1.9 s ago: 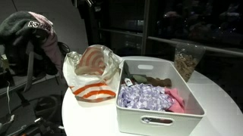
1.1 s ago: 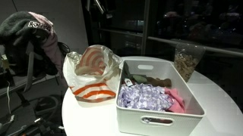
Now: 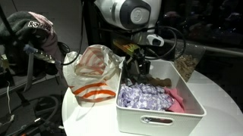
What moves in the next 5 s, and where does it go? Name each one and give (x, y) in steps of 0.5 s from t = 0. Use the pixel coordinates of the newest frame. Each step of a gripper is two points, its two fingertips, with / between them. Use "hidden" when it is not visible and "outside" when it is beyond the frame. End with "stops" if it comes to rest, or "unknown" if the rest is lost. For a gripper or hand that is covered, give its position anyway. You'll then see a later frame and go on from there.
brown and red plush toy: (148, 82) (148, 82) (147, 82) (144, 74) (137, 58) (113, 43) (69, 45) (62, 54) (72, 59) (88, 54) (95, 59)
gripper: (140, 80)/(129, 70) (142, 86)/(131, 79) (144, 87)/(139, 83) (143, 67)/(142, 66) (136, 43)/(134, 43) (112, 25)/(111, 24) (65, 22)/(63, 21) (61, 38)/(59, 37) (71, 43)/(69, 42) (87, 39)/(86, 39) (96, 47)/(94, 47)

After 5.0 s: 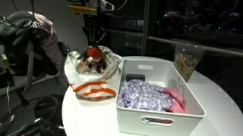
brown and red plush toy: (95, 59) (91, 68) (93, 69) (94, 70) (94, 76) stops
gripper: (96, 47)/(94, 47) (93, 58)/(92, 58) (94, 60)/(92, 60) (99, 59)/(95, 58) (105, 53)/(94, 50) (126, 43)/(113, 39) (120, 64)/(107, 56) (111, 76)/(99, 67) (110, 81)/(99, 72) (106, 84)/(95, 75) (102, 89)/(91, 80)

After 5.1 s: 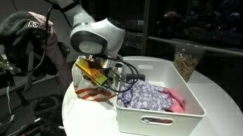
gripper: (102, 89)/(91, 80) (104, 86)/(92, 77) (104, 85)/(92, 77) (102, 83)/(96, 80) (103, 82)/(95, 78) (108, 79)/(97, 74) (106, 80)/(102, 78) (109, 86)/(108, 85) (105, 86)/(104, 85) (90, 66)/(90, 65) (91, 59)/(90, 57)

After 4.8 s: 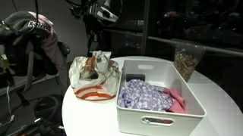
purple checkered garment: (144, 97) (144, 97) (144, 97) (144, 97) (144, 97) (144, 99) (144, 100) (143, 97) (140, 72) (137, 47) (121, 36)
gripper: (90, 57)/(90, 57) (102, 62)/(99, 58) (137, 60)/(131, 51) (158, 77)/(150, 66) (146, 99)/(141, 85) (141, 107)/(136, 94) (139, 109)/(136, 103) (140, 94)/(140, 94) (145, 58)/(145, 57) (140, 9)/(140, 8) outside

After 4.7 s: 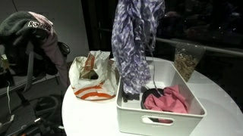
purple checkered garment: (136, 39) (114, 34) (93, 30) (78, 30) (71, 43) (86, 48) (88, 47) (85, 41) (89, 44) (95, 48) (98, 53)
gripper: outside outside outside outside outside (82, 12)/(81, 12) (84, 14)/(84, 14) (80, 4)/(80, 4) (90, 2)/(89, 2) (97, 5)/(96, 5) (102, 34)/(101, 34)

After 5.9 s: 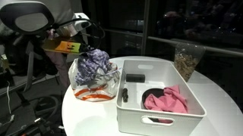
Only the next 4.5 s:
purple checkered garment: (93, 67) (92, 71) (93, 72) (95, 74) (96, 77) (98, 77) stops
gripper: (84, 56)/(83, 56) (81, 70)/(80, 70) (81, 70)/(81, 70) (87, 74)/(87, 74) (87, 85)/(85, 84) (95, 84)/(86, 83) (92, 74)/(79, 72) (91, 57)/(79, 53) (90, 59)/(78, 54) (90, 59)/(78, 54)

